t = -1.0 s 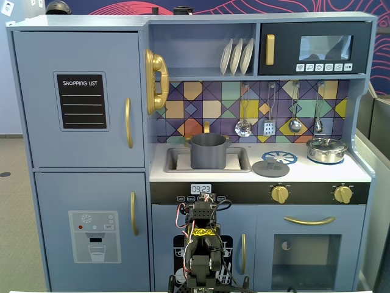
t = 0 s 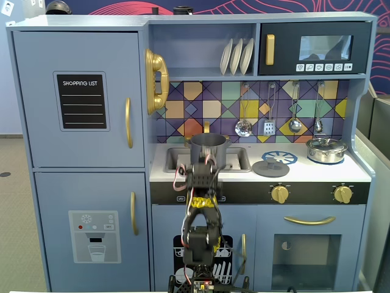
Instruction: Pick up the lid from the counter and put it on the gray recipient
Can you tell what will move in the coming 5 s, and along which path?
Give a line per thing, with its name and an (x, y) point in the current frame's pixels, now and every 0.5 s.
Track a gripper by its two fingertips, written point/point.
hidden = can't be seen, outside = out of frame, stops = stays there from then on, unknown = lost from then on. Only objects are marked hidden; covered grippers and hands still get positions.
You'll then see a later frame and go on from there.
gray pot lid: (271, 168) (271, 168) (271, 168) (271, 168) (274, 167) (277, 167) (263, 141) (223, 129) (210, 136) stops
black robot gripper: (206, 169)/(210, 169) (229, 152)/(240, 151) (258, 162)/(272, 159) (267, 164)/(280, 161) (271, 163)/(282, 161) (274, 162)/(281, 161) (260, 136)/(267, 134) (219, 124)/(226, 124) (207, 130)/(213, 130) (205, 132)/(212, 132) (204, 134)/(217, 134)

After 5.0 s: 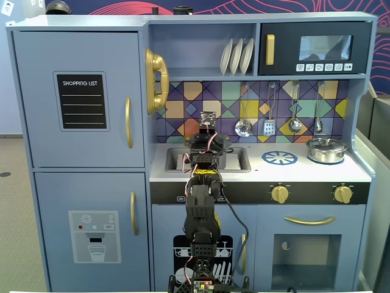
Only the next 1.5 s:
black robot gripper: (204, 134)/(217, 134) (204, 154)/(214, 154) (207, 203)/(212, 203) (205, 210)/(209, 210)

